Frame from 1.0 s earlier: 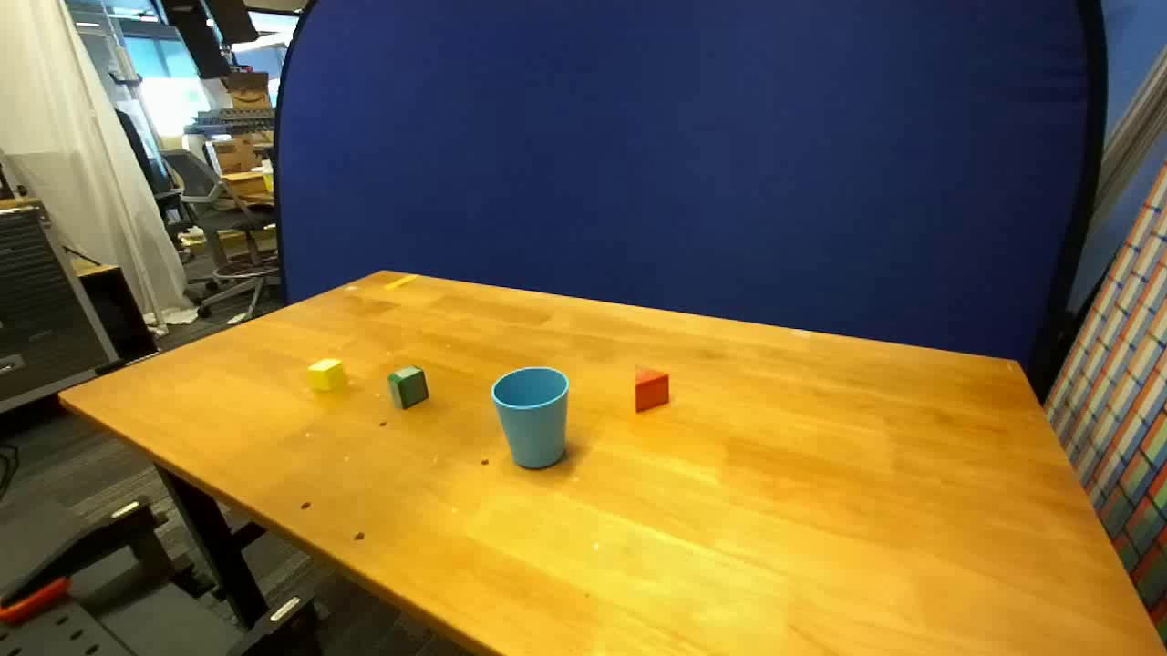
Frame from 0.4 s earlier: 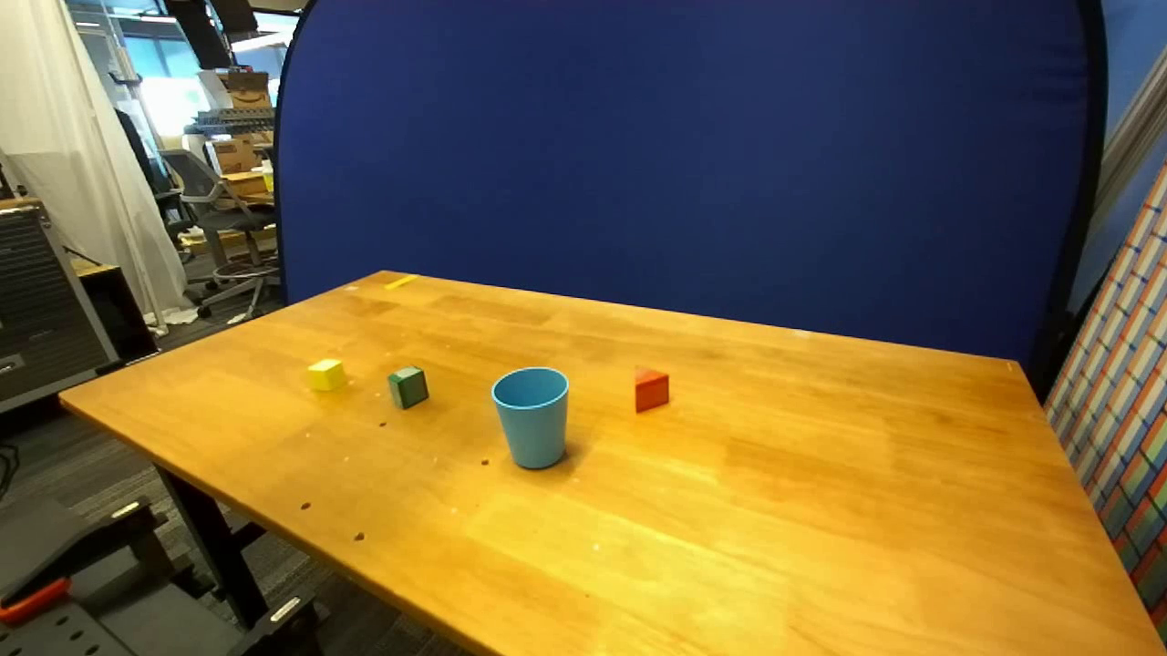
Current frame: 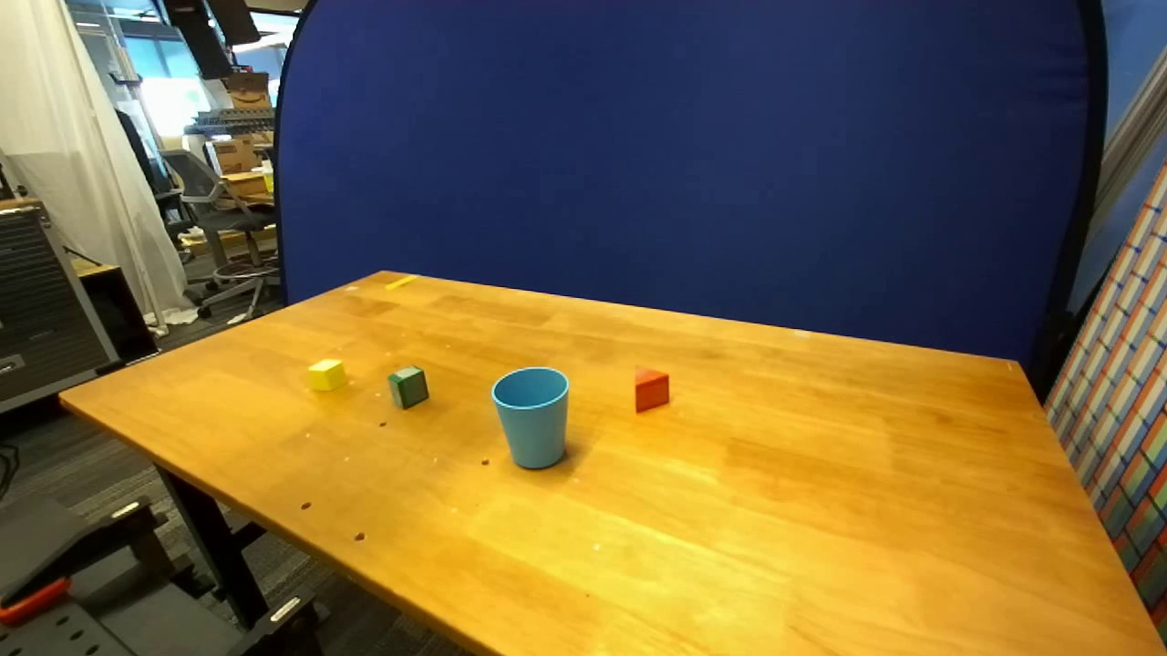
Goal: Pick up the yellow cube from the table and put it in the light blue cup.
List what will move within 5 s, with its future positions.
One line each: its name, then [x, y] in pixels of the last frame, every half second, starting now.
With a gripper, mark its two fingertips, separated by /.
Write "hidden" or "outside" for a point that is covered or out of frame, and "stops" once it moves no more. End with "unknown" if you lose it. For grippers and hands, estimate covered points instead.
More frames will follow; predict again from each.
yellow cube: [326, 375] [326, 375] [326, 375] [326, 375] [328, 375] [339, 369] [387, 323] [430, 270] [453, 282] [475, 312] [498, 351]
gripper: [248, 40]/[224, 75] [312, 232]/[279, 221] [321, 344]/[286, 324] [333, 371]/[295, 352] [345, 387]/[303, 369] [350, 392]/[328, 383] [407, 332]/[393, 329] [442, 273]/[433, 272] [470, 296]/[463, 293] [488, 329]/[482, 325] [509, 351]/[502, 344]

